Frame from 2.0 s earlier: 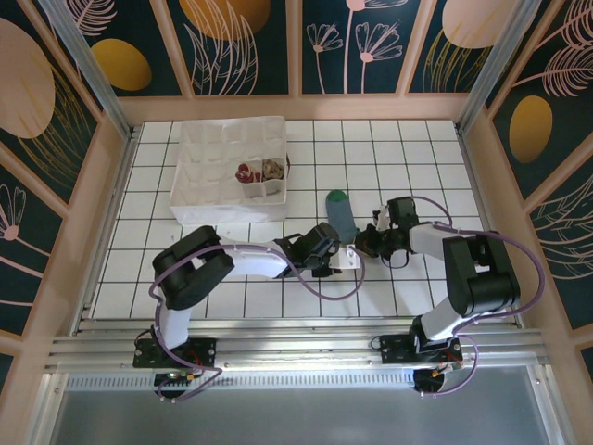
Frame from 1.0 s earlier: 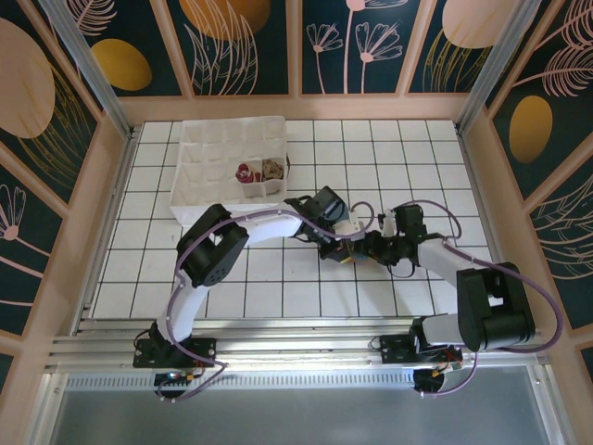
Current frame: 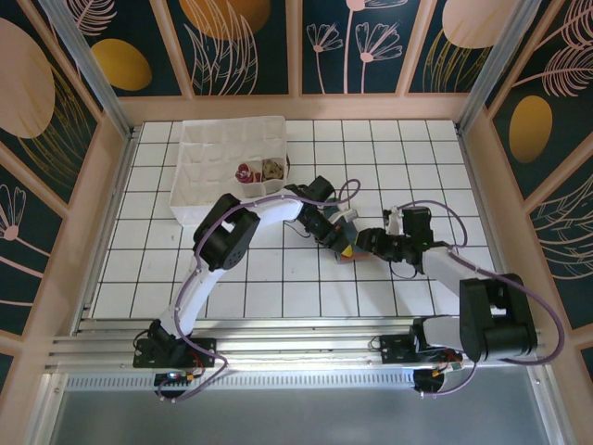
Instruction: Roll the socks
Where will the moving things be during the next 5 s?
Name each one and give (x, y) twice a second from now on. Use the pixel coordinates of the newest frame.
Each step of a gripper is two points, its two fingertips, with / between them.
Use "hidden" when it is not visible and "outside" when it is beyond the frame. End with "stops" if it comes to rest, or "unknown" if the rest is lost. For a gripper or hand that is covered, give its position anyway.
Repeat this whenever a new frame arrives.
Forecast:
blue sock with green toe: (344, 229) (340, 225) (330, 220) (327, 220) (327, 220) (330, 225) (335, 233) stops
robot's left gripper: (347, 254)/(347, 254) (346, 249)/(346, 249) (330, 234)/(333, 239) (334, 235)/(336, 247) (335, 236)/(336, 243) (343, 247)/(343, 248) (347, 253)/(347, 253) (347, 251)/(347, 251) (345, 251)/(345, 251) (337, 248)/(342, 253) (334, 225)/(341, 231)
robot's right gripper: (356, 241)/(366, 245) (356, 243)/(361, 246) (346, 235)/(348, 236) (346, 235)/(348, 236) (346, 235)/(347, 236) (345, 238)/(355, 241) (349, 245)/(359, 248) (356, 245)/(365, 249) (355, 244)/(362, 248) (352, 246)/(352, 246) (361, 247)/(361, 247)

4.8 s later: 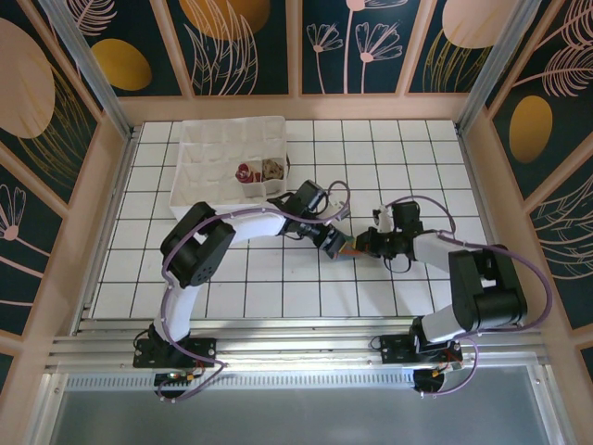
blue sock with green toe: (334, 236) (335, 240) (326, 246) (322, 250) (322, 250) (323, 250) (324, 250) (324, 249) (328, 247) (335, 247) (338, 244)
robot's left gripper: (337, 239)/(343, 245) (333, 219)/(338, 222) (338, 216)/(343, 218) (333, 213)/(340, 219) (326, 228)/(335, 241) (330, 251)/(336, 263) (338, 259)/(338, 260) (338, 261)/(338, 261) (333, 265)/(333, 265) (335, 268)/(335, 268) (339, 256)/(339, 256)
robot's right gripper: (355, 246)/(356, 246) (360, 247)/(360, 248) (348, 256)/(348, 256) (345, 257)/(345, 257) (344, 256)/(345, 257) (344, 256)/(344, 256) (356, 244)/(361, 247) (328, 232)/(329, 232) (327, 237)/(328, 237) (335, 236)/(336, 237) (339, 234)/(343, 235)

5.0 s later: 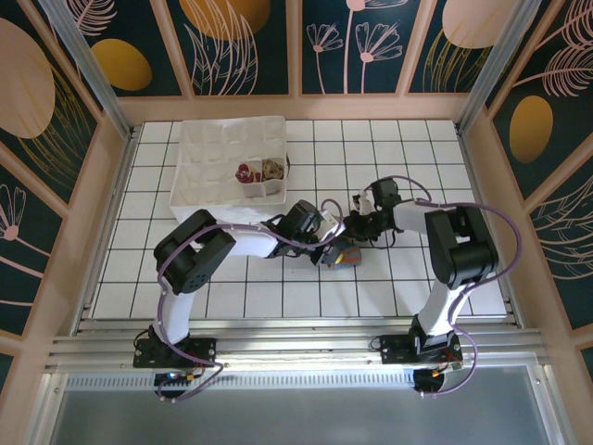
blue sock with green toe: (338, 244) (337, 243) (337, 241) (330, 236) (324, 235) (324, 235) (327, 239) (329, 242) (333, 243) (340, 241) (345, 239)
robot's left gripper: (339, 256)/(339, 256) (338, 255)/(338, 255) (339, 254)/(339, 255) (324, 241)/(329, 247) (328, 249)/(332, 260) (334, 246)/(335, 252) (334, 254)/(335, 255) (334, 262)/(334, 263) (337, 265)/(337, 265) (342, 257)/(343, 257) (345, 253)/(345, 253)
robot's right gripper: (339, 234)/(342, 235) (355, 229)/(364, 232) (346, 250)/(352, 252) (341, 244)/(341, 244) (339, 243)/(340, 243) (339, 243)/(340, 243) (342, 218)/(347, 220) (321, 233)/(324, 235) (327, 234)/(330, 235) (334, 233)/(336, 234) (362, 217)/(370, 221)

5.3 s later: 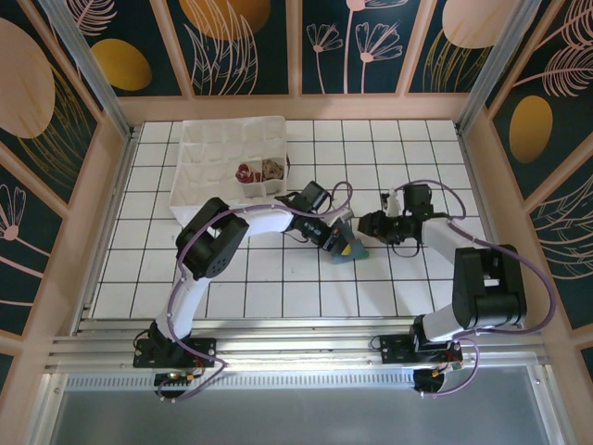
blue sock with green toe: (347, 238) (344, 237) (342, 235) (341, 233) (342, 233) stops
robot's left gripper: (345, 251)/(345, 251) (344, 250)/(345, 250) (335, 235)/(340, 241) (329, 221)/(333, 233) (337, 240)/(338, 255) (342, 244)/(342, 245) (342, 234)/(342, 235) (342, 234)/(342, 234) (324, 224)/(329, 232) (338, 226)/(341, 240) (337, 231)/(337, 231)
robot's right gripper: (357, 228)/(365, 232) (351, 242)/(356, 244) (349, 240)/(351, 240) (348, 240)/(349, 240) (347, 240)/(348, 240) (347, 236)/(356, 240) (352, 234)/(362, 238) (350, 225)/(359, 228) (346, 225)/(346, 225) stops

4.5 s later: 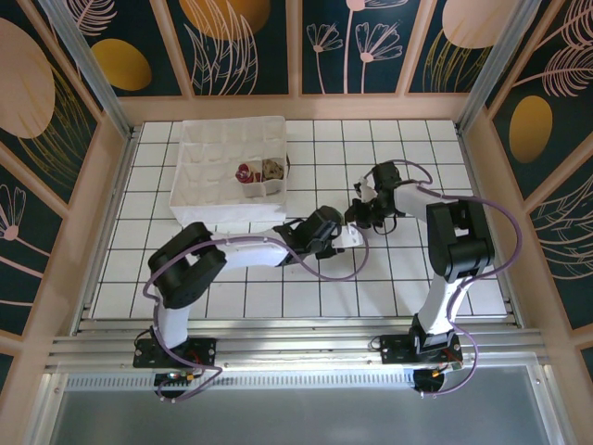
robot's left gripper: (338, 226)/(341, 240) (337, 231)/(337, 231) (339, 234)/(339, 234) (339, 232)/(339, 233) (329, 226)/(333, 232) (334, 225)/(339, 239) (340, 228)/(341, 231) (334, 225)/(335, 227) stops
robot's right gripper: (345, 225)/(346, 225) (345, 223)/(350, 225) (355, 220)/(367, 224) (346, 226)/(358, 230) (343, 223)/(345, 224) (344, 223)/(346, 224) (345, 222)/(355, 226) (353, 218)/(366, 228) (342, 212)/(354, 226) (340, 217)/(351, 233) (337, 214)/(347, 229)

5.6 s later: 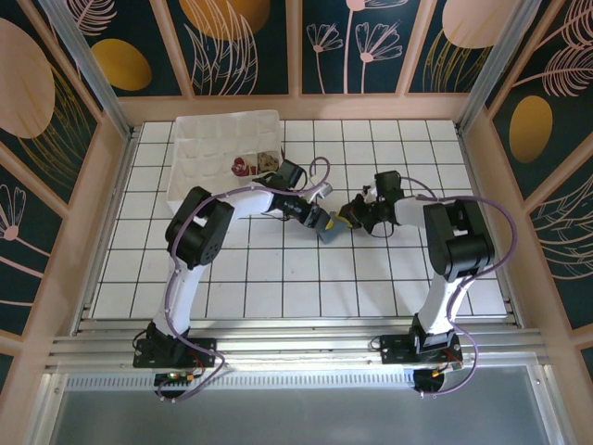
blue sock with green toe: (333, 228) (331, 204) (302, 170) (276, 162) (270, 172) (270, 180) (271, 184) stops
robot's left gripper: (328, 224)/(331, 226) (325, 198)/(331, 204) (262, 165)/(271, 167) (245, 176)/(249, 175) (248, 184)/(251, 183) (246, 182)/(249, 182) (237, 160)/(243, 160) (188, 147)/(215, 150) (158, 200)/(195, 199) (165, 228)/(200, 227) (174, 211)/(209, 213)
robot's right gripper: (338, 218)/(339, 218) (344, 193)/(346, 194) (307, 153)/(310, 152) (269, 152)/(271, 151) (269, 167)/(272, 165) (270, 184)/(272, 181) (268, 173)/(284, 162) (315, 146)/(340, 139) (373, 189)/(406, 189) (397, 202)/(431, 205) (398, 206)/(430, 208)

